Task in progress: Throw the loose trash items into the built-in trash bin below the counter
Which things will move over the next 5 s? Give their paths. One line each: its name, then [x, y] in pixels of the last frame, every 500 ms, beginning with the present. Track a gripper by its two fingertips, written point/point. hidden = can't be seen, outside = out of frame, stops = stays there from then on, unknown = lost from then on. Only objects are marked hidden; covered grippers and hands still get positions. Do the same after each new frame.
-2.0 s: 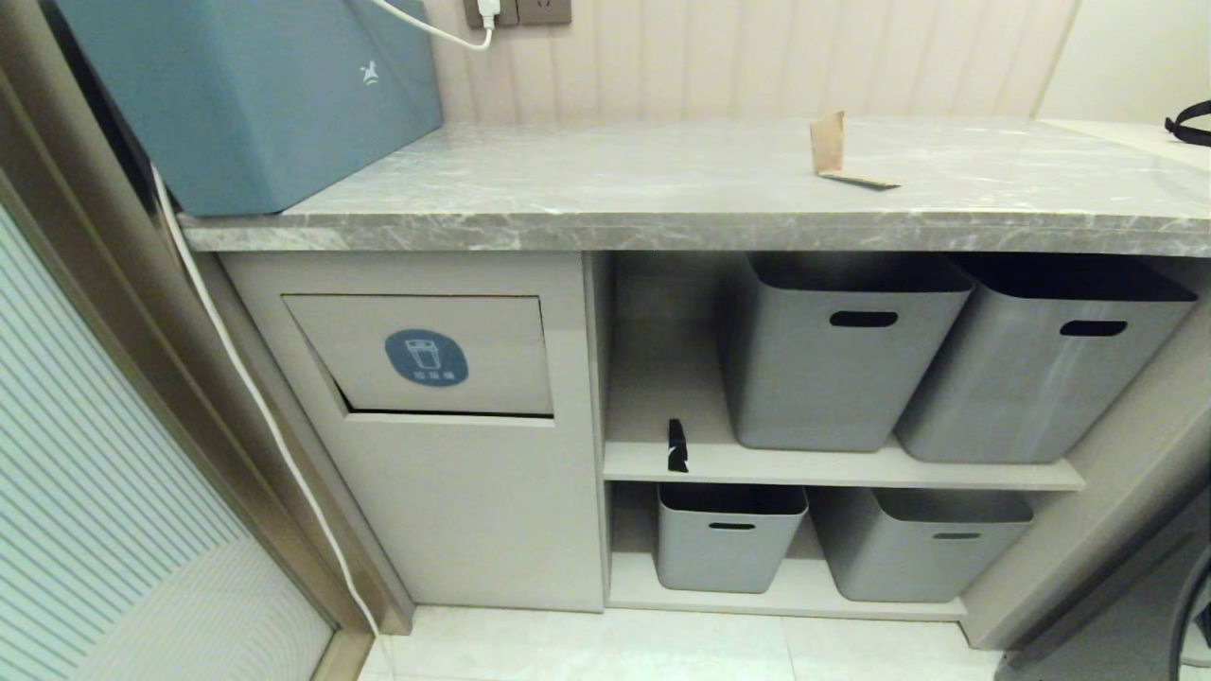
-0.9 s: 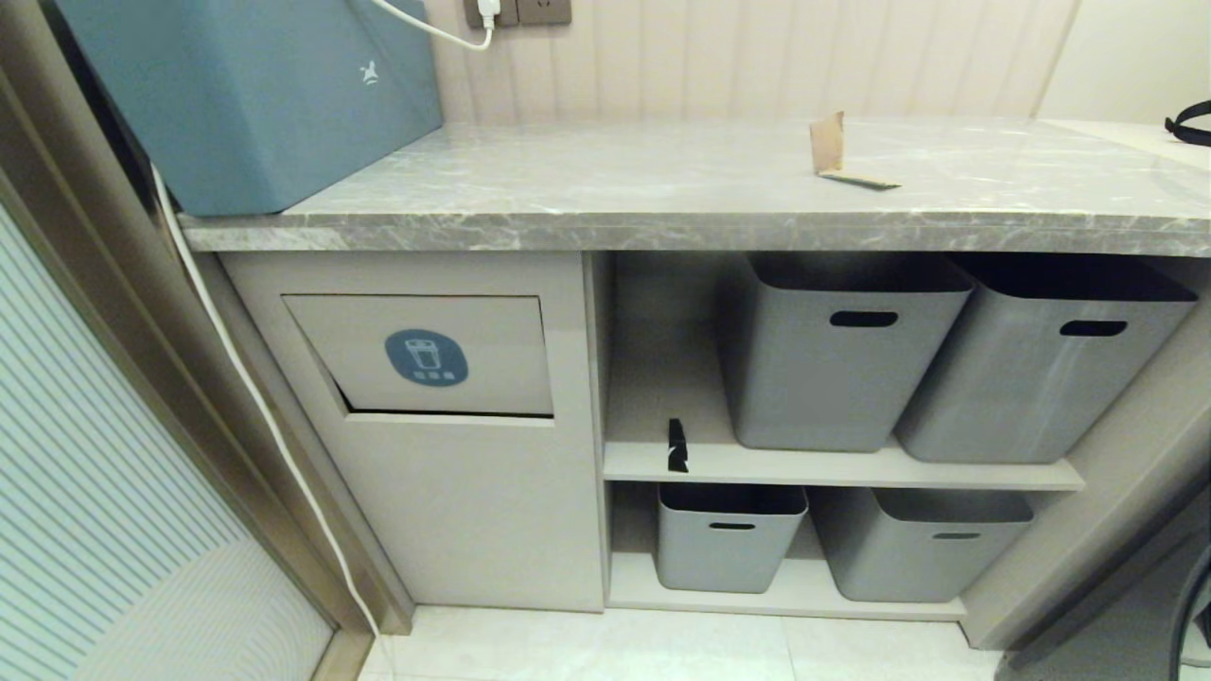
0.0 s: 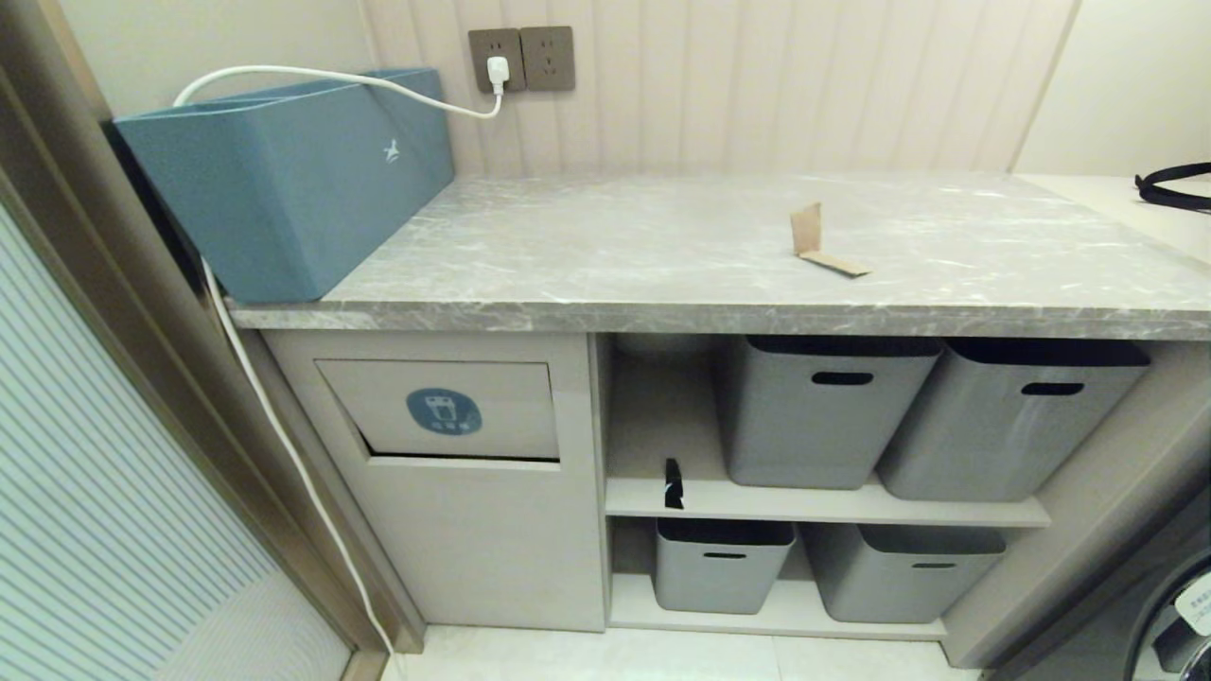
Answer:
folded cardboard scrap: [819, 244] [805, 303] [791, 352] [783, 387] stops
trash bin flap with blue label: [445, 411] [457, 448] [468, 479] [475, 502] stops
robot's right gripper: outside outside outside outside outside outside [878, 311]/[928, 303] [772, 343]/[826, 335] [742, 373]/[798, 361] [739, 363]/[798, 351] [734, 365]/[792, 352]

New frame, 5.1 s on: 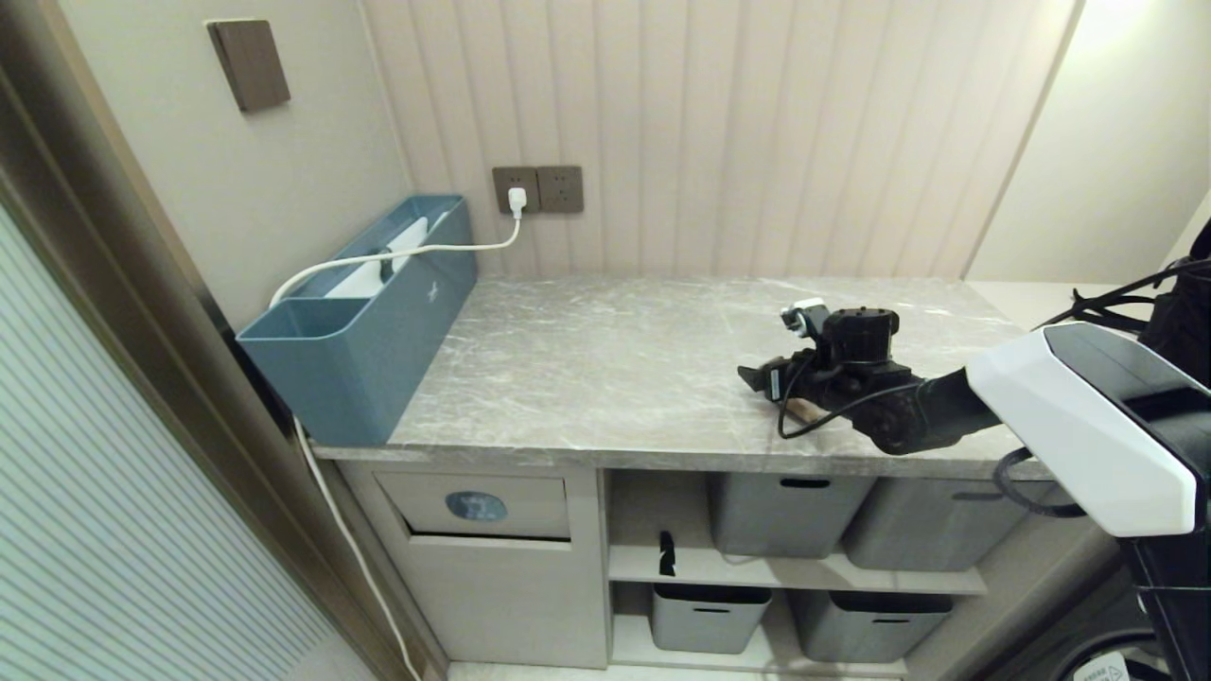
folded cardboard scrap: [781, 393] [782, 393] [785, 393] [809, 367] [860, 346] [955, 333] [981, 315] [982, 314] [967, 333] [925, 294] [860, 278]
robot's left gripper: outside outside outside outside outside outside outside outside outside outside [454, 264]/[496, 243]
robot's right gripper: [734, 365]/[791, 353] [740, 371]/[784, 361] [754, 365]/[772, 361] [765, 343]/[784, 340] [811, 291]/[830, 294] [936, 285]/[946, 311] [918, 254]/[914, 292] [896, 242]/[889, 286] [895, 268]/[893, 308] [864, 230]/[863, 269] [811, 236]/[820, 265]

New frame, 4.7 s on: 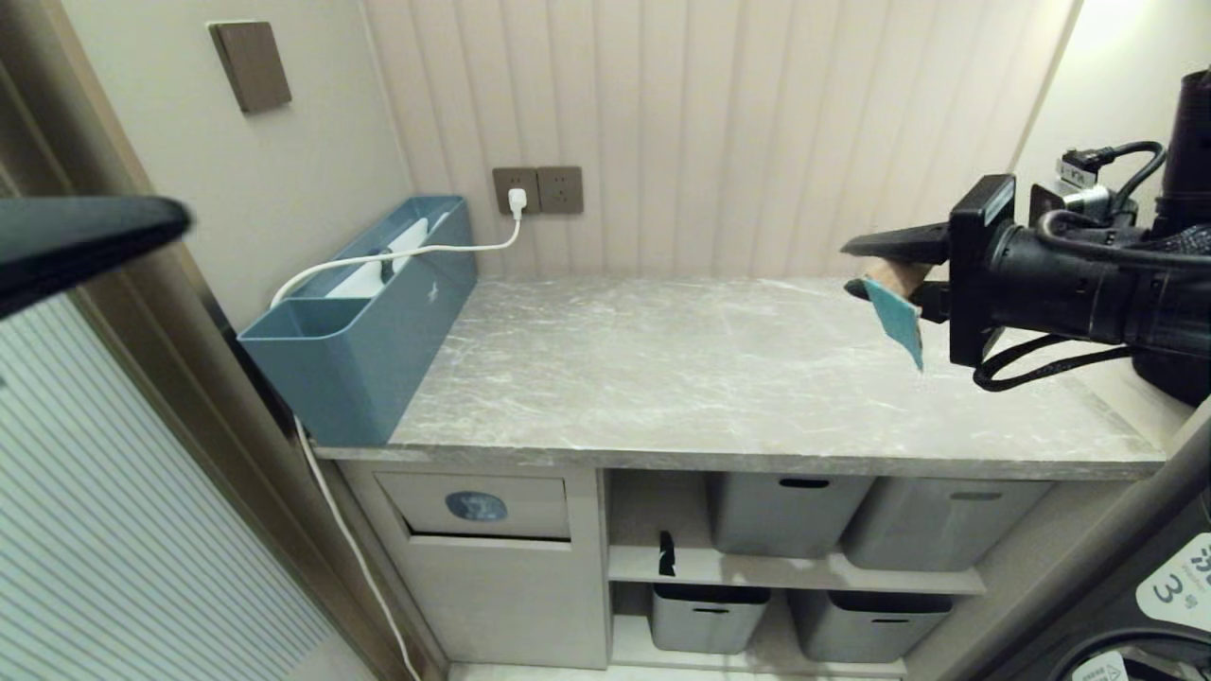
folded cardboard scrap: [897, 306] [844, 268] [814, 289] [799, 273] [785, 258] [789, 251] [768, 236] [764, 236] [769, 242] stops
robot's left gripper: [176, 196]/[178, 187] [527, 286]/[589, 276] [688, 276]/[800, 269] [744, 285]/[886, 270] [710, 277]/[845, 250] [697, 275]/[829, 248] [702, 273]/[835, 246] [704, 274]/[835, 248] [671, 256]/[803, 237] [655, 225]/[778, 115] [685, 243]/[792, 108]
robot's right gripper: [839, 246]/[843, 280] [807, 224]/[817, 252] [789, 250]/[801, 275] [745, 220]/[756, 248] [750, 218]/[763, 246] [768, 207]/[778, 235] [765, 221]/[771, 238] [768, 235]/[770, 241] [773, 234]/[775, 240] [770, 239]/[772, 245] [759, 240]/[762, 246]

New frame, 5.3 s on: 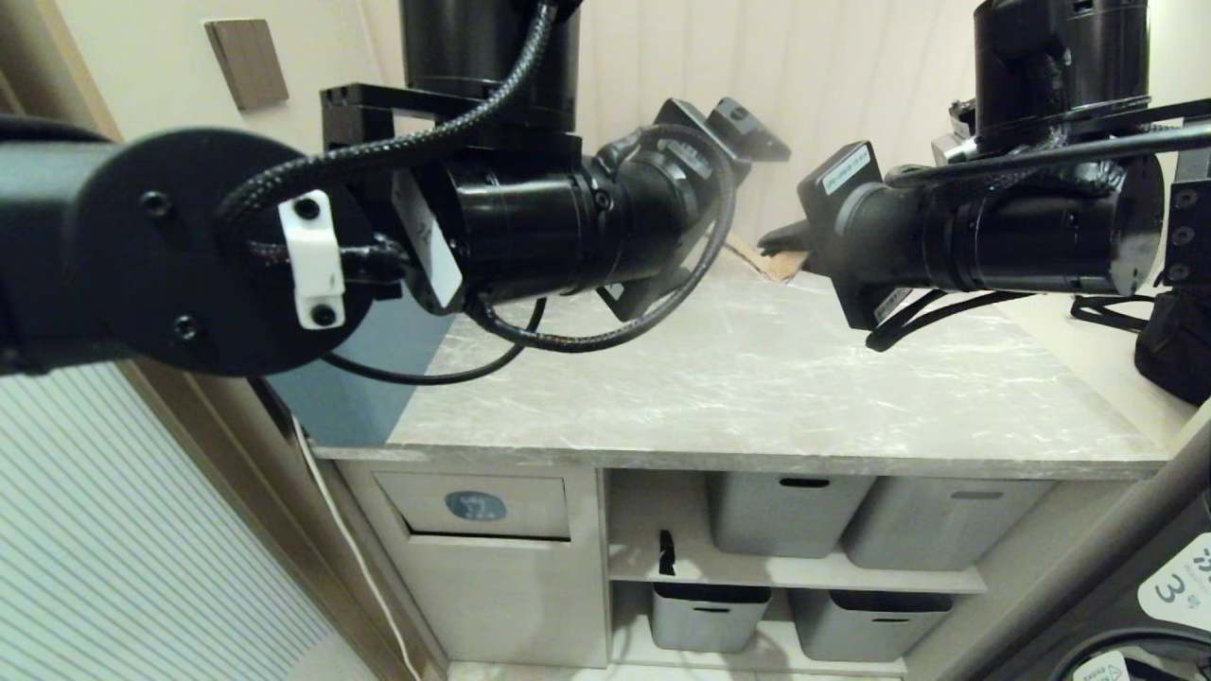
folded cardboard scrap: [757, 250] [761, 253] [765, 256] [770, 260] [764, 268] [680, 297] [617, 256] [457, 283] [278, 360] [240, 445] [299, 527]
trash bin flap with blue label: [477, 505] [477, 505] [477, 505] [477, 505] [477, 505] [477, 505] [477, 505] [477, 505] [477, 505] [475, 499] [468, 479]
robot's left gripper: [694, 253]/[799, 125] [694, 260]/[798, 139] [713, 230]/[760, 175] [737, 214]/[740, 210] [726, 220]/[728, 217] [637, 257]/[639, 255] [577, 182]/[580, 180] [422, 224]/[425, 222] [191, 284]/[194, 283] [178, 379]/[181, 378] [270, 481]/[272, 481]
robot's right gripper: [754, 241]/[757, 247] [754, 243]/[756, 249] [758, 242]/[761, 249] [765, 247]/[768, 253] [768, 212]/[798, 284] [950, 254]/[979, 309] [1194, 474]/[1197, 476] outside outside stops

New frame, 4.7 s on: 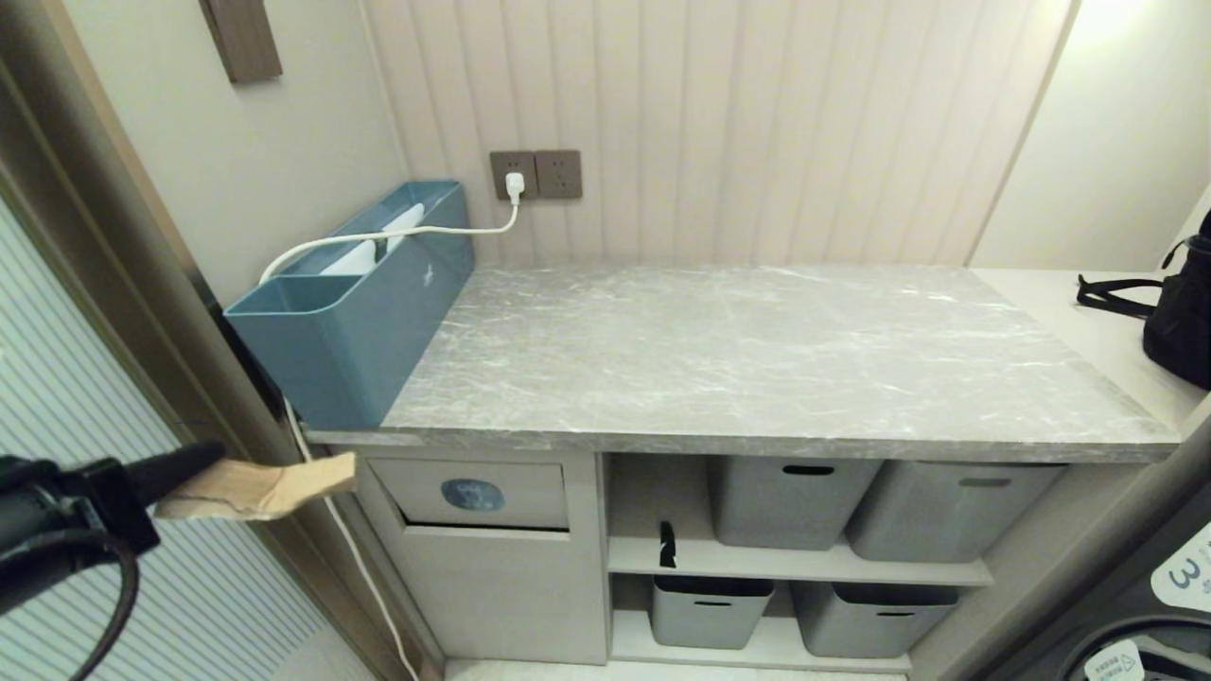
folded cardboard scrap: [255, 488] [337, 561] [392, 541] [404, 491] [423, 461] [442, 430] [457, 403] [473, 398] [483, 382] stops
trash bin flap with blue label: [473, 494] [464, 467] [452, 433] [440, 394] [432, 370] [426, 352] [426, 352] [427, 349] [430, 342] stops
robot's left gripper: [209, 432]/[212, 432] [312, 504]/[314, 504] [367, 487]/[369, 487] [376, 446]/[379, 447] [392, 430]/[394, 430] [413, 387]/[415, 387] [436, 367]/[437, 368] [452, 363]/[454, 363] [463, 350]/[465, 350] stops

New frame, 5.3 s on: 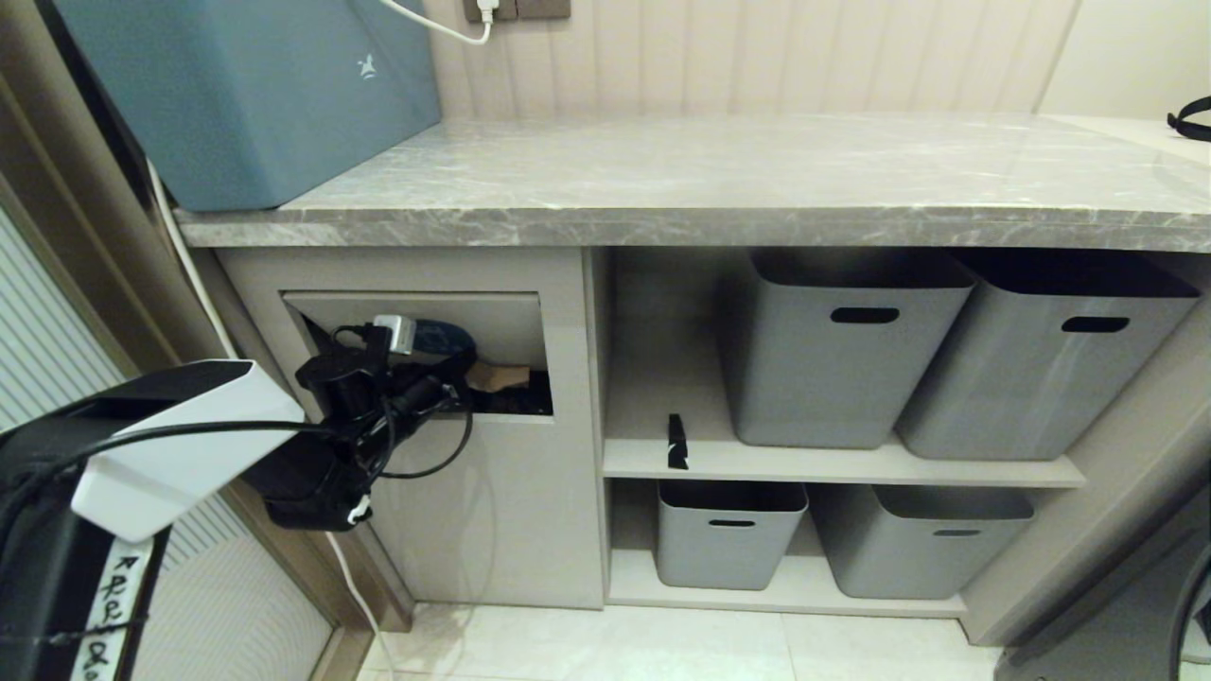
robot's left gripper: [471, 345]/[472, 345] [462, 347]/[481, 349] [447, 347]/[490, 351] [417, 376]/[473, 379] [407, 361]/[410, 361] [251, 392]/[253, 392] [132, 647]/[135, 647] outside outside stops

